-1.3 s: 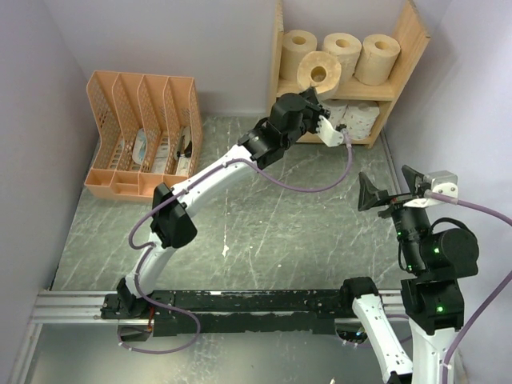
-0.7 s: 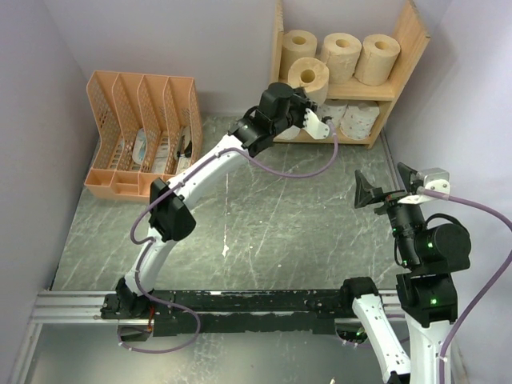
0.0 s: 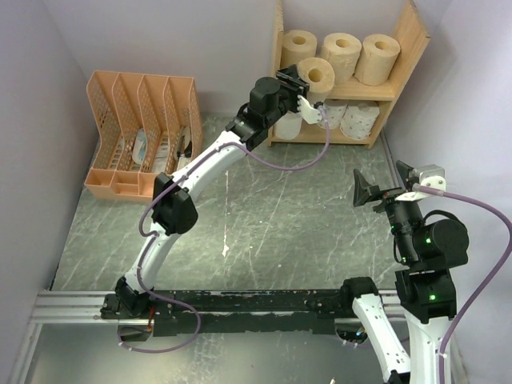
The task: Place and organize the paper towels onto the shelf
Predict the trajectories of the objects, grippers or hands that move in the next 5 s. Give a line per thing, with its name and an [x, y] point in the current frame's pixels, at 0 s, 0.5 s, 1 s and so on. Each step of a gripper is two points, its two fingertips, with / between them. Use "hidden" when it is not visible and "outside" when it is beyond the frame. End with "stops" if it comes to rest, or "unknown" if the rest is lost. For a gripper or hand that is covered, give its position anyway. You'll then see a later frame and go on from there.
brown paper towel roll: [314, 80] [311, 130] [303, 166] [301, 171] [301, 171] [301, 169] [302, 166] [302, 153] [294, 171] [285, 175] [284, 175]
robot's left gripper: [300, 67]/[299, 80] [302, 69]/[302, 83] [266, 77]/[274, 97] [150, 135]/[165, 145] [166, 173]/[176, 180] [167, 178]/[177, 185] stops
robot's right gripper: [357, 167]/[397, 159] [355, 168]/[395, 160] [342, 166]/[378, 162] [308, 188]/[328, 191] [301, 183]/[314, 194] [305, 176]/[315, 186] [304, 170]/[305, 171] [309, 151]/[310, 151] [291, 168]/[292, 168] [279, 178]/[291, 167] [271, 176]/[285, 165]

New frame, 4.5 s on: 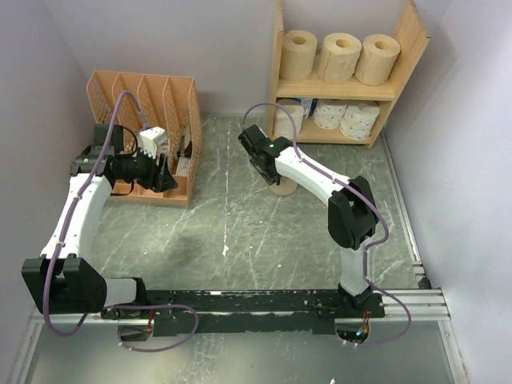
brown paper towel roll: [284, 175] [284, 175] [284, 175] [288, 174] [293, 173] [308, 138] [322, 89] [319, 75] [315, 71] stops
robot's right gripper: [279, 177]/[292, 167] [270, 176]/[283, 165] [268, 175]/[280, 165] [276, 172]/[279, 169] [286, 170]/[288, 168] [301, 144]/[303, 141] [326, 83]/[329, 81] [313, 80]/[315, 77] [309, 68]/[316, 62] [303, 57]/[317, 44] [286, 53]/[313, 35]

